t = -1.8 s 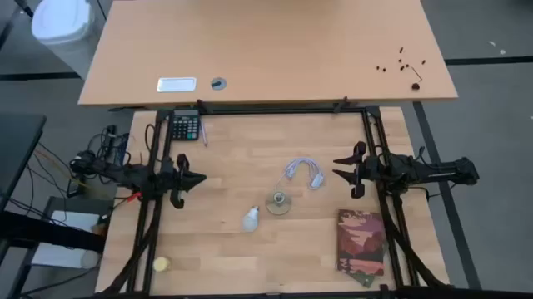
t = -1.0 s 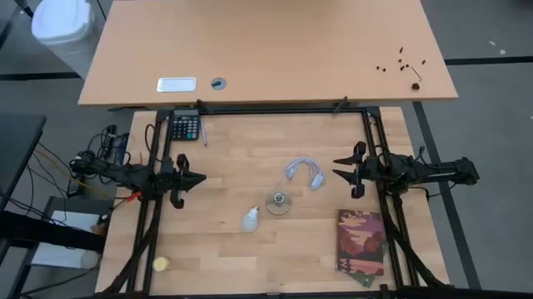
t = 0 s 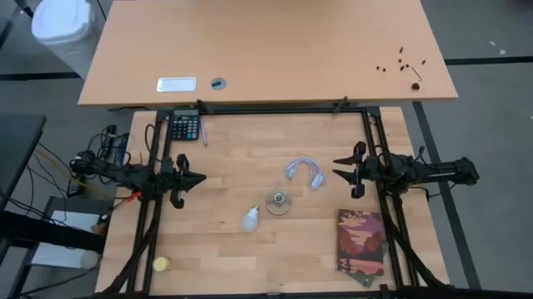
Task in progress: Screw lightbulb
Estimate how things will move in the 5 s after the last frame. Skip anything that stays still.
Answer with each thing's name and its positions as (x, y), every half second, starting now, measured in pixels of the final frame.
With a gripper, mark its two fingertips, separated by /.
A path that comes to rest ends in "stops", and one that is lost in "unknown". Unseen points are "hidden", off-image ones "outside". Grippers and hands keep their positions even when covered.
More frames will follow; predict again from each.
robot's left gripper: (206, 177)/(206, 178) (206, 177)/(206, 178) (206, 177)/(206, 178) (206, 177)/(206, 178) (206, 177)/(206, 178) (206, 177)/(206, 178) (205, 176)/(205, 176) (204, 175)/(204, 176) (202, 171)/(202, 171) (200, 169)/(200, 170) (210, 166)/(210, 167)
robot's right gripper: (332, 170)/(333, 161) (332, 170)/(333, 161) (332, 170)/(333, 161) (332, 170)/(333, 161) (332, 170)/(333, 161) (332, 170)/(333, 161) (340, 163)/(340, 154) (345, 175)/(341, 167) (325, 189)/(321, 180) (294, 202)/(290, 192) (279, 206)/(277, 195)

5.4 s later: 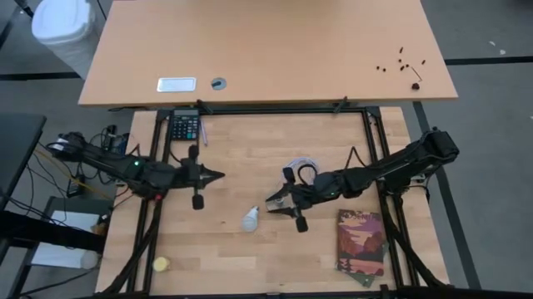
white lightbulb: (251, 219) (251, 219) (251, 219) (251, 219) (253, 219) (259, 220) (264, 221) (265, 222) (265, 223) (271, 220) (274, 219)
robot's left gripper: (225, 175)/(225, 176) (225, 193)/(225, 194) (227, 190)/(227, 191) (235, 213)/(235, 215) (242, 216)/(242, 219) (252, 220)/(252, 223) (257, 224)/(257, 226) (258, 225)/(258, 228) (258, 228)/(258, 230) (263, 222)/(263, 225) (268, 220)/(267, 222)
robot's right gripper: (267, 211)/(265, 200) (259, 215)/(256, 205) (254, 223)/(249, 208) (267, 233)/(264, 218) (271, 234)/(273, 220) (269, 234)/(271, 219) (267, 235)/(271, 219) (270, 236)/(275, 220) (273, 240)/(280, 223) (279, 237)/(286, 221) (278, 230)/(285, 214)

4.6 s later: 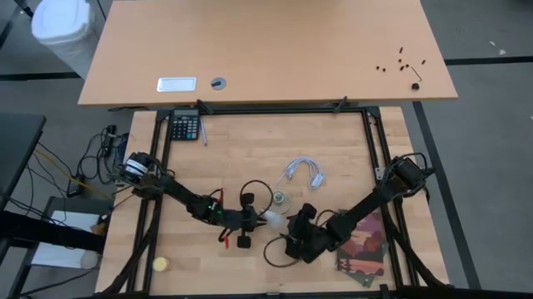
white lightbulb: (273, 219) (274, 219) (275, 219) (276, 219) (276, 219) (276, 216) (281, 206) (281, 202) (285, 199) (288, 197) (289, 197)
robot's left gripper: (267, 221)/(267, 224) (267, 220)/(267, 222) (268, 220)/(268, 222) (268, 219)/(267, 222) (267, 219)/(267, 222) (264, 214)/(264, 217) (269, 200)/(269, 203) (273, 196)/(273, 199) (273, 196)/(274, 199) (270, 201)/(270, 205) (274, 200)/(275, 210)
robot's right gripper: (280, 234)/(287, 218) (276, 229)/(283, 213) (268, 224)/(276, 208) (271, 227)/(278, 212) (271, 228)/(277, 213) (275, 224)/(280, 209) (280, 215)/(284, 200) (277, 211)/(281, 195) (279, 204)/(283, 189) (284, 206)/(285, 192) (285, 203)/(287, 188)

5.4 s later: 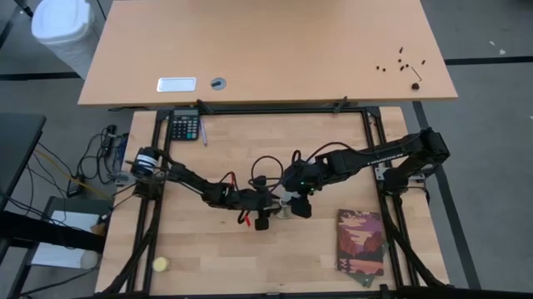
robot's left gripper: (281, 199)/(282, 209) (287, 200)/(288, 210) (288, 202)/(289, 213) (290, 205)/(291, 215) (286, 207)/(287, 217) (288, 204)/(290, 217) (293, 203)/(297, 220) (294, 199)/(297, 213) stops
robot's right gripper: (287, 204)/(289, 190) (290, 207)/(292, 192) (292, 208)/(294, 194) (294, 210)/(296, 195) (295, 210)/(297, 196) (296, 210)/(297, 196) (296, 210)/(297, 196) (295, 212)/(297, 197) (294, 215)/(296, 201) (291, 211)/(294, 198) (287, 215)/(289, 201)

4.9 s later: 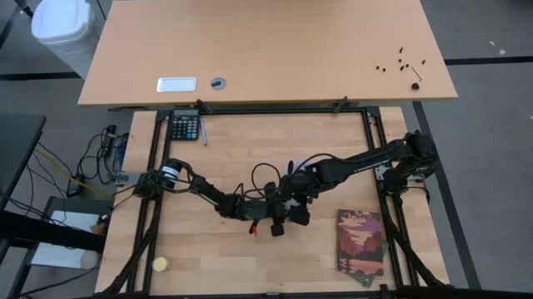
white lightbulb: (289, 203) (287, 203) (286, 204) (286, 204) (286, 204) (286, 204) (286, 204) (286, 204) (284, 201) (283, 200) (279, 195)
robot's left gripper: (294, 201)/(296, 211) (294, 200)/(296, 211) (294, 201)/(296, 212) (292, 201)/(293, 217) (281, 203)/(284, 217) (283, 198)/(285, 212) (286, 200)/(288, 212) stops

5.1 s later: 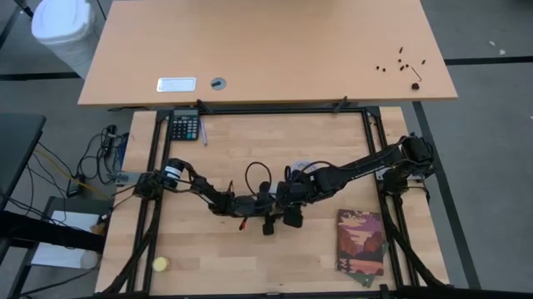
white lightbulb: (278, 194) (275, 193) (277, 194) (274, 194) (279, 195) (285, 198) (286, 200) (286, 199) (288, 200) stops
robot's left gripper: (288, 201)/(289, 213) (288, 201)/(289, 212) (286, 201)/(288, 212) (282, 194)/(284, 205) (284, 193)/(286, 205) (296, 197)/(297, 209) (296, 197)/(297, 209) (296, 195)/(297, 207) (298, 197)/(298, 209) stops
robot's right gripper: (283, 210)/(286, 196) (283, 208)/(285, 200) (289, 207)/(291, 200) (289, 206)/(291, 200) (291, 206)/(292, 200) (297, 209)/(299, 202) (297, 210)/(300, 201) (298, 214)/(302, 202) (302, 218)/(304, 206) (307, 220)/(310, 208) (307, 217)/(310, 205)

